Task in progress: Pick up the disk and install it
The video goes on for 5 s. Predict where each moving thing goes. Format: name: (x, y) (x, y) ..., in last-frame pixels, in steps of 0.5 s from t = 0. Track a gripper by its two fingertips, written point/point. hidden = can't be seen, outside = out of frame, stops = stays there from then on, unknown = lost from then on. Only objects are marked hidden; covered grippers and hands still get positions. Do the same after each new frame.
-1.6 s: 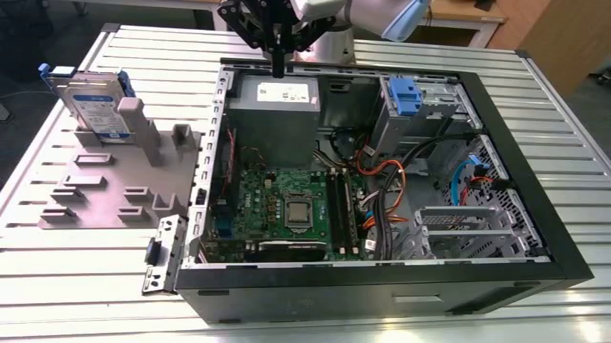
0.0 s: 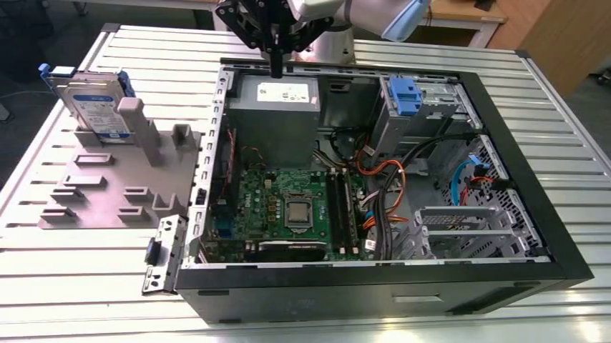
gripper: (277, 75)/(277, 75) (276, 76)/(276, 76) (275, 76)/(274, 76) (274, 76)/(274, 75) (272, 76)/(272, 75) (269, 75)/(268, 75) (263, 75)/(262, 75) (261, 75)/(261, 75) (261, 75)/(260, 75) (258, 75)/(258, 75) (255, 75)/(255, 74)

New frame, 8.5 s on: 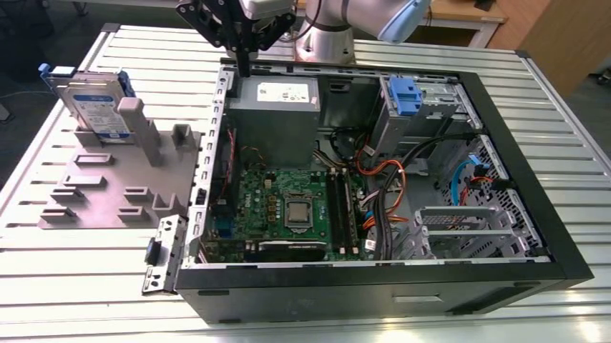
gripper: (247, 74)/(246, 74) (246, 74)/(245, 74) (245, 74)/(244, 74) (244, 74)/(244, 74) (243, 74)/(242, 74) (241, 74)/(240, 74) (238, 74)/(238, 74) (235, 74)/(235, 74) (232, 74)/(232, 74) (230, 74)/(229, 74) (227, 74)/(227, 74)

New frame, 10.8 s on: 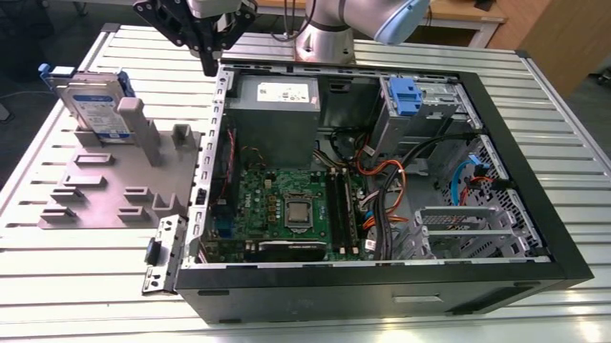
gripper: (213, 74)/(213, 74) (213, 74)/(213, 74) (209, 74)/(209, 74) (205, 74)/(204, 74) (201, 74)/(200, 74) (200, 74)/(199, 74) (199, 74)/(199, 74) stops

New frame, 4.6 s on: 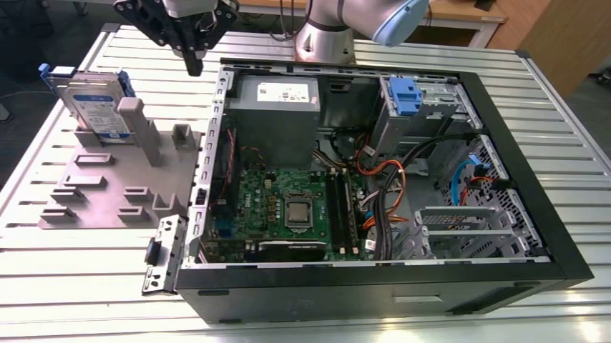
gripper: (198, 74)/(197, 74) (193, 73)/(193, 73) (186, 73)/(186, 73) (184, 73)/(184, 73) (184, 73)/(184, 73) (184, 73)/(184, 73) (184, 73)/(184, 73) (184, 73)/(184, 73) (184, 73)/(184, 73) (179, 72)/(179, 72) (169, 71)/(168, 71)

